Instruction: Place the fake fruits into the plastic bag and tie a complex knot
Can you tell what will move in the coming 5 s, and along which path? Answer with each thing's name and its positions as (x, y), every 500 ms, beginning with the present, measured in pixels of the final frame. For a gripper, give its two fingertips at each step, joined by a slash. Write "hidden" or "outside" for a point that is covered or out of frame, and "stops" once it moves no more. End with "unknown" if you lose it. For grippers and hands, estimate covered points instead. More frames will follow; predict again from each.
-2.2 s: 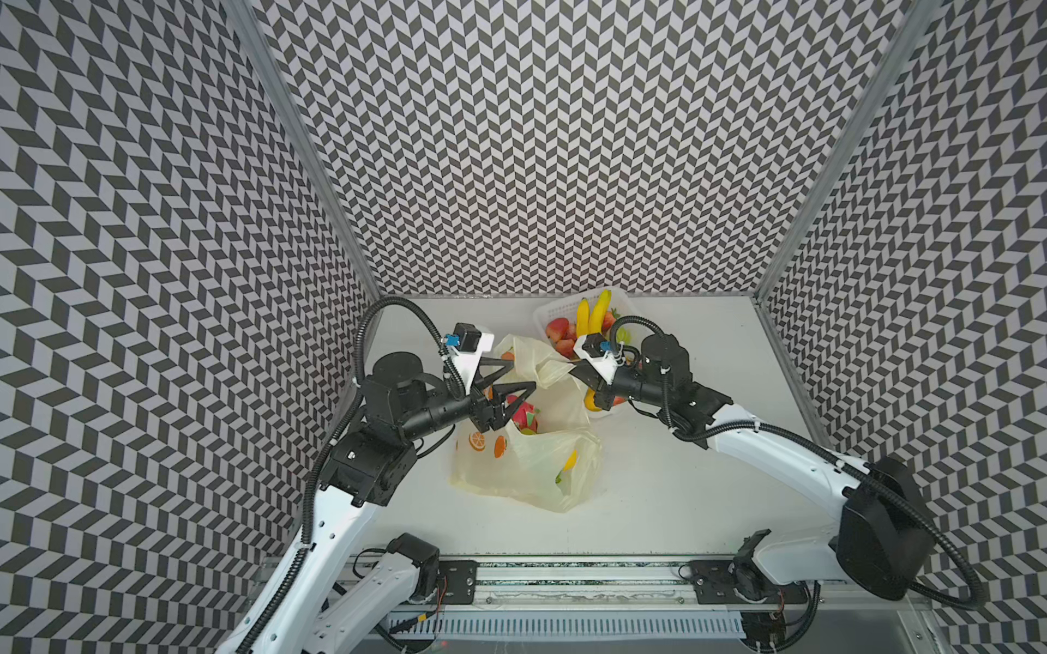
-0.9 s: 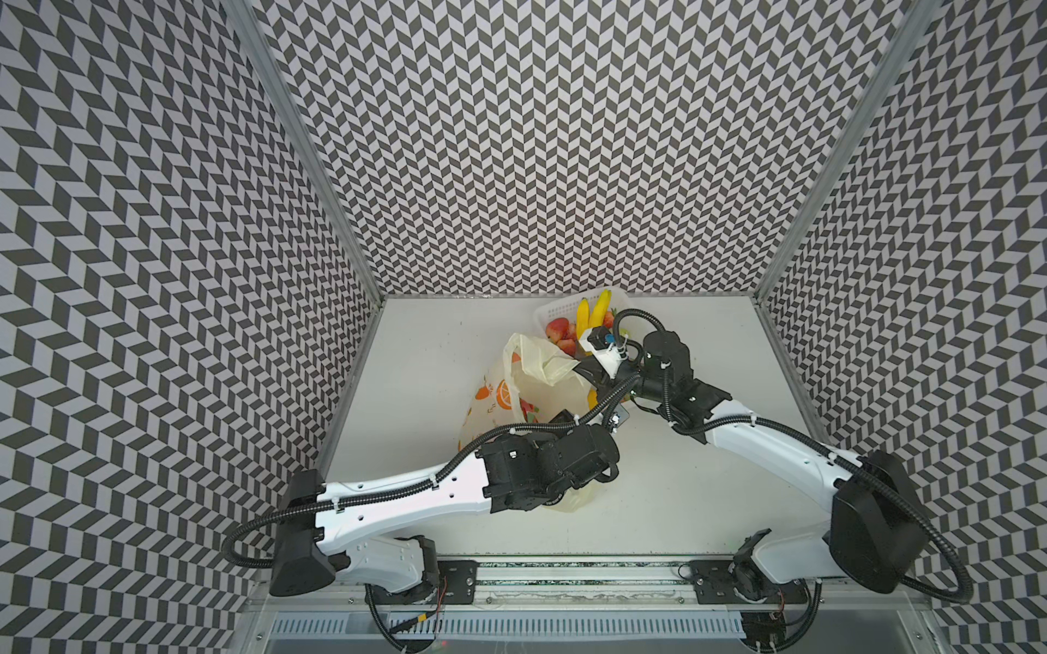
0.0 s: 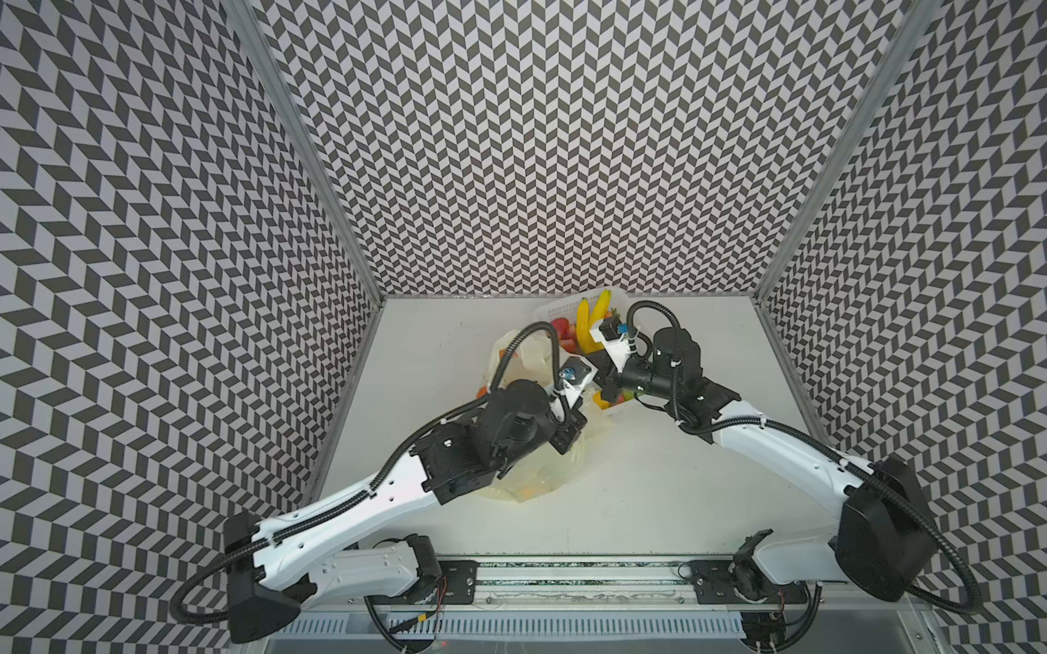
pale yellow plastic bag: (533, 417) (520, 381) (508, 381) (510, 400) (507, 402) (501, 401) (496, 402) (491, 398) (487, 392) (541, 364) (570, 360)
white basket of fake fruits: (602, 352) (602, 352) (602, 352) (602, 352) (602, 352) (602, 352) (602, 352) (602, 352) (602, 352) (614, 348) (632, 344)
robot's left gripper: (586, 393)/(586, 394) (478, 303)/(479, 304) (455, 291)/(455, 291) (460, 310)/(461, 311) (463, 310)/(463, 310) (463, 310)/(463, 310) (463, 310)/(464, 310) (451, 299)/(452, 300) (442, 286)/(442, 286) (492, 266)/(493, 266) (517, 270)/(518, 271)
robot's right gripper: (572, 361)/(573, 360) (591, 310)/(591, 310) (592, 334)/(592, 333) (587, 393)/(588, 381) (601, 377)/(615, 333) (554, 408)/(558, 363) (538, 406)/(538, 397) (513, 380)/(513, 378) (563, 311)/(564, 310) (634, 277)/(635, 276) (653, 286)/(654, 285)

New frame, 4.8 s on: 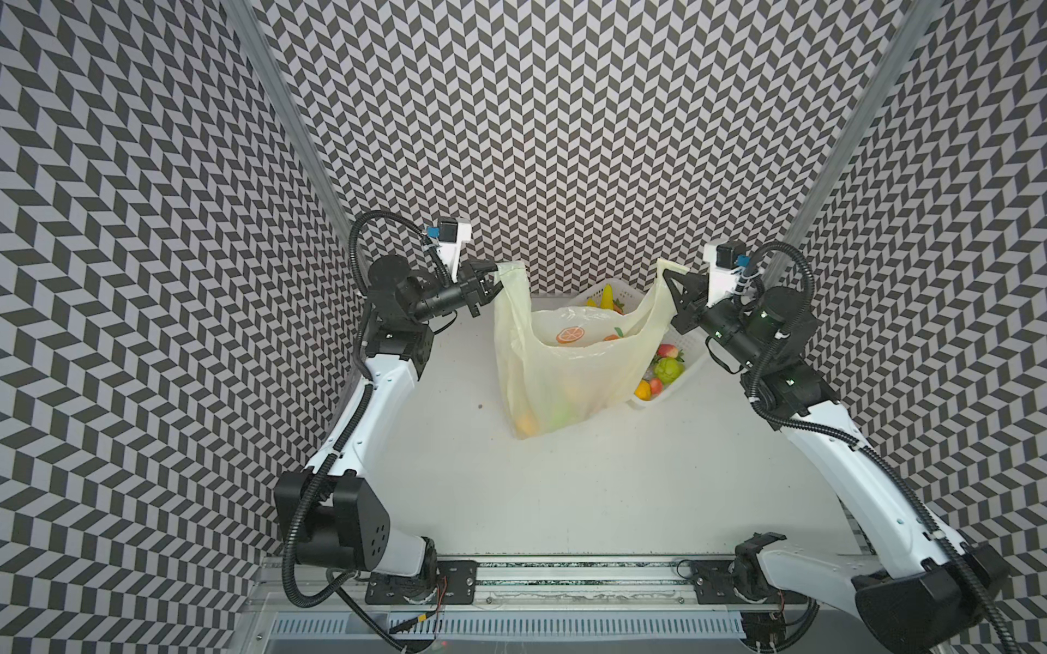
pale yellow plastic bag: (573, 355) (567, 367) (564, 377) stops
robot's left gripper: (516, 264)/(516, 265) (520, 285)/(520, 286) (522, 294)/(522, 295) (523, 298)/(523, 298) (526, 304)/(527, 304) (527, 305)/(527, 306) (517, 298)/(519, 309) (493, 310)/(501, 334) (494, 299)/(512, 333) (517, 306)/(528, 335) (529, 325)/(529, 325)
robot's right gripper: (663, 272)/(665, 271) (639, 312)/(654, 299) (597, 334)/(606, 306) (545, 328)/(558, 291) (529, 336)/(535, 297) (520, 341)/(521, 318) (517, 330)/(517, 328) (519, 327)/(519, 326) (521, 324)/(521, 322) (521, 323)/(521, 322) (525, 321)/(527, 307)

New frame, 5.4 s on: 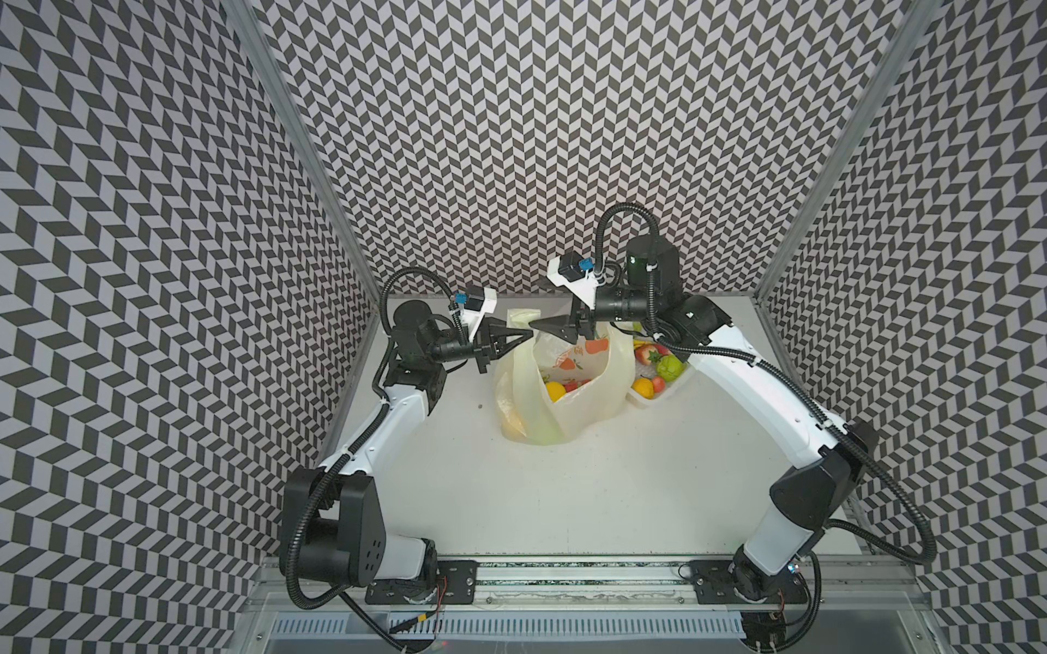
robot's left gripper: (533, 332)/(533, 332) (533, 334)/(534, 334) (538, 345)/(539, 350) (538, 361)/(540, 367) (526, 307)/(533, 327) (536, 328)/(537, 329) (539, 358)/(539, 359) (537, 357)/(537, 358) (530, 354)/(531, 354) stops
robot's right gripper: (529, 323)/(535, 285) (514, 324)/(516, 306) (516, 308)/(516, 306) (516, 309)/(516, 307) (514, 308)/(515, 307) (514, 307)/(515, 306) (516, 304)/(516, 302) (533, 277)/(542, 250) (643, 301)/(666, 263) (633, 342)/(644, 314) (626, 322)/(626, 321)

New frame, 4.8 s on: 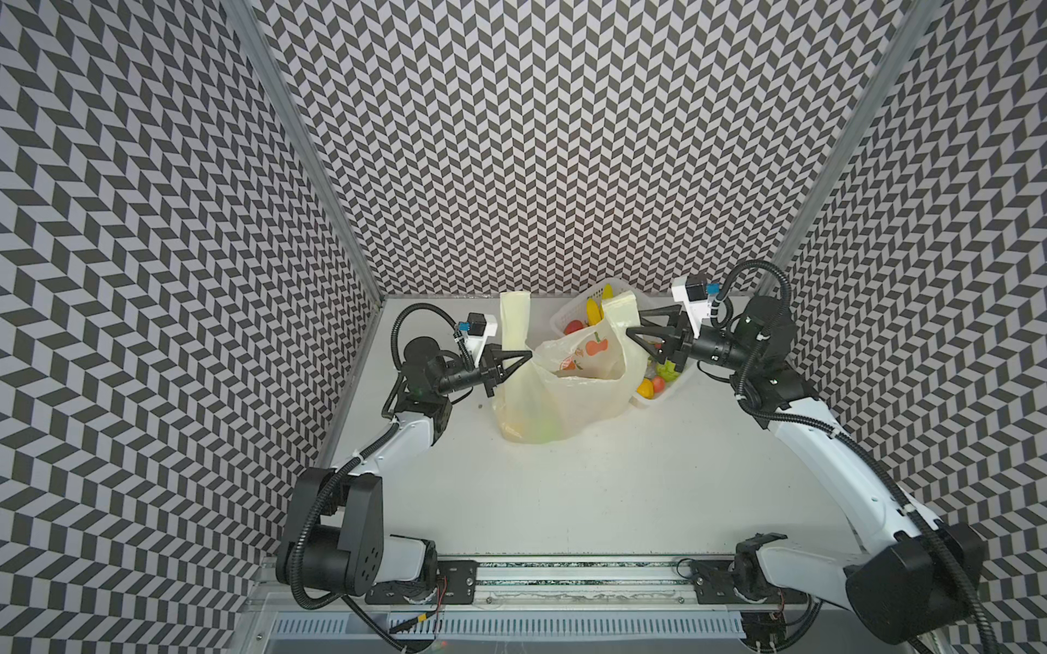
robot's left gripper: (531, 352)/(531, 352) (524, 344)/(528, 353) (482, 320)/(503, 345) (569, 303)/(585, 338) (599, 288)/(615, 316) (616, 305)/(617, 306) (599, 303)/(600, 303) (598, 306)/(598, 307) (593, 303)/(594, 304) (589, 301)/(589, 302) (565, 282)/(571, 301)
robot's right gripper: (626, 331)/(631, 317) (627, 319)/(627, 318) (626, 318)/(627, 317) (626, 318)/(627, 317) (625, 320)/(626, 318) (617, 325)/(617, 324) (633, 340)/(642, 301) (593, 338)/(593, 301) (587, 339)/(587, 332) (582, 356)/(582, 354) (582, 353)/(582, 352)

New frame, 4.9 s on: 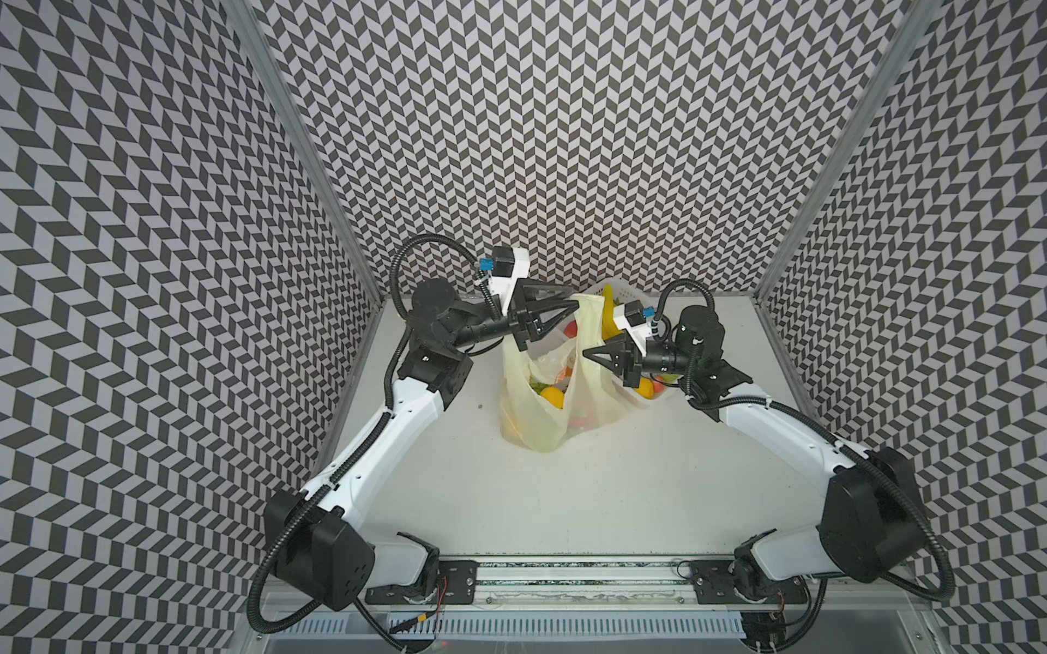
robot's left gripper: (573, 289)/(578, 302) (499, 282)/(513, 306) (491, 351)/(512, 376) (506, 347)/(524, 373) (529, 344)/(540, 365) (534, 354)/(535, 354) (537, 350)/(538, 351) (555, 368)/(555, 369) (563, 370)/(564, 371) stops
robot's right gripper: (582, 353)/(582, 352) (583, 353)/(583, 352) (584, 353)/(584, 352) (584, 353)/(585, 352) (584, 354)/(584, 353) (585, 354)/(585, 353) (599, 348)/(599, 346) (595, 351)/(596, 350) (582, 367)/(582, 365) (578, 381)/(579, 364) (575, 374)/(576, 349)

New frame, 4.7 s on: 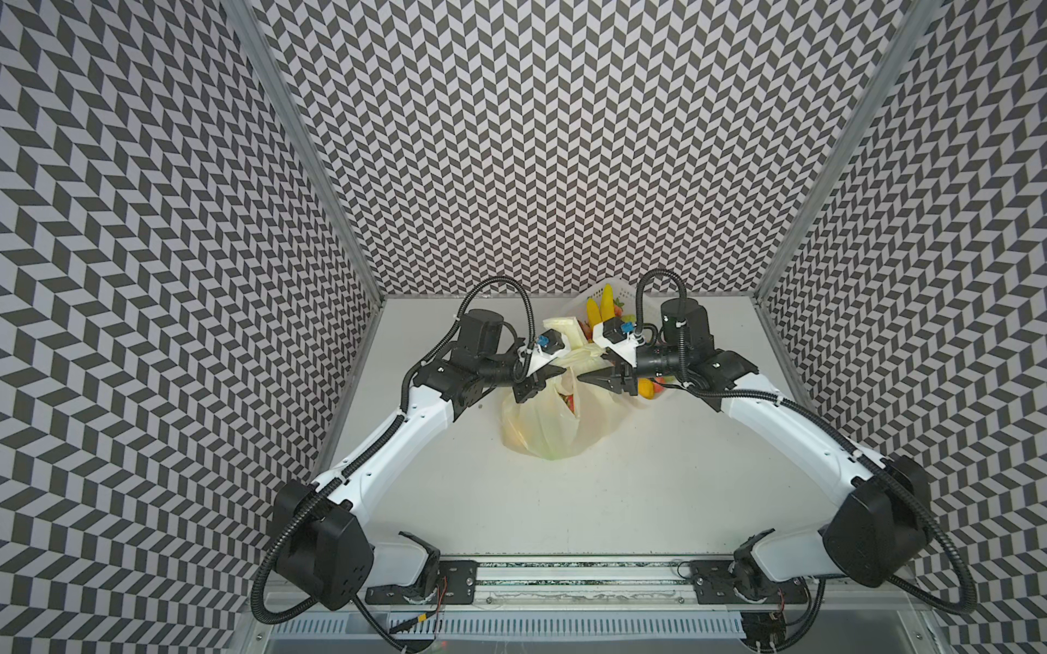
robot's left gripper: (565, 370)/(566, 370) (561, 367)/(562, 368) (559, 365)/(559, 366) (550, 356)/(553, 364) (522, 330)/(534, 353) (534, 299)/(544, 316) (559, 305)/(564, 337) (568, 324)/(575, 360) (564, 331)/(575, 366) (565, 346)/(573, 370) (568, 364)/(569, 364)
robot's right gripper: (577, 378)/(578, 355) (573, 372)/(575, 348) (570, 364)/(571, 348) (569, 352)/(569, 350) (569, 353)/(569, 351) (569, 356)/(569, 354) (571, 355)/(571, 354) (573, 351)/(573, 350) stops

